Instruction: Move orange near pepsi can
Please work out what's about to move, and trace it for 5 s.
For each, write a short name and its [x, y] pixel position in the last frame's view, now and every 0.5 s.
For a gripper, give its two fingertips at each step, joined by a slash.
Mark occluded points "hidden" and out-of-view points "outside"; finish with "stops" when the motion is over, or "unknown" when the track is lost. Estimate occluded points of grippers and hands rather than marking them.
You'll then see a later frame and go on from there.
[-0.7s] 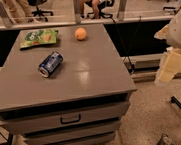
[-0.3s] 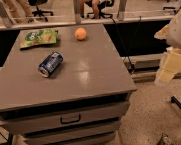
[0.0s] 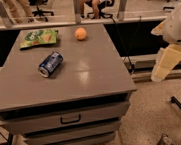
robot gripper: [156, 79]/[152, 32] [139, 59]/[144, 18] [129, 48]/[139, 11] [123, 42]/[136, 7] [117, 40]/[131, 6] [102, 34]/[117, 6] [89, 31]/[104, 8] [78, 32]/[94, 12] [73, 35]/[87, 19] [71, 39]/[84, 24] [71, 41]/[84, 26]

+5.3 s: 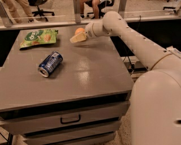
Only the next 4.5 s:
orange: [81, 34] [79, 34] [80, 34] [83, 33] [81, 36] [75, 47] [72, 54] [69, 58] [65, 59] [65, 59]
blue pepsi can: [51, 64] [51, 64] [51, 64] [51, 64] [51, 64] [51, 64] [51, 64] [50, 64] [8, 53] [7, 53]
robot gripper: [72, 41]/[83, 27] [75, 39]/[80, 30] [77, 38]/[81, 31] [80, 37]/[84, 29] [80, 42]/[82, 31] [75, 53]/[75, 41] [73, 61]/[72, 47] [72, 68]/[74, 43] [71, 72]/[75, 44] [71, 72]/[74, 44]

